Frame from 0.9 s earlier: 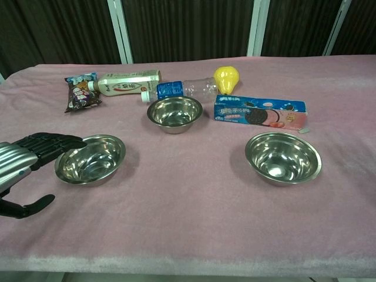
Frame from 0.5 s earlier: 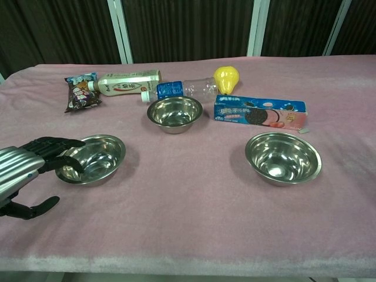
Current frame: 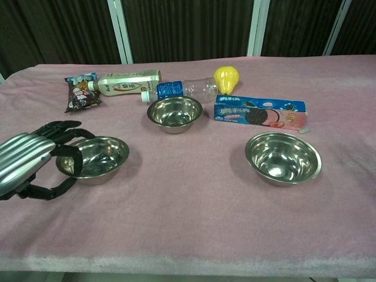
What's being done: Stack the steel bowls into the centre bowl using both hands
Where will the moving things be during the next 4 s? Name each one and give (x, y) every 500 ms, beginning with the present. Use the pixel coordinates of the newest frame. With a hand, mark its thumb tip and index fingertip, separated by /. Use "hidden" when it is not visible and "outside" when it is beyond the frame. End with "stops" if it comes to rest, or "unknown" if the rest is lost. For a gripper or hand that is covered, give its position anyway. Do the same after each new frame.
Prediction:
steel bowl: (93, 160) (130, 93) (166, 105) (173, 113) stops
steel bowl: (283, 159) (283, 159) (283, 159) (283, 159) (283, 159) (283, 159) (292, 136) (220, 61) (167, 109)
left robot hand: (75, 179)/(77, 173) (112, 99)/(110, 89) (142, 113)/(146, 101) (139, 121)/(145, 84) outside outside outside outside outside
right robot hand: outside outside outside outside (367, 184)/(317, 124) (294, 190)/(278, 169) (284, 146)/(281, 132) (210, 68)/(207, 53) (156, 116)/(154, 104)

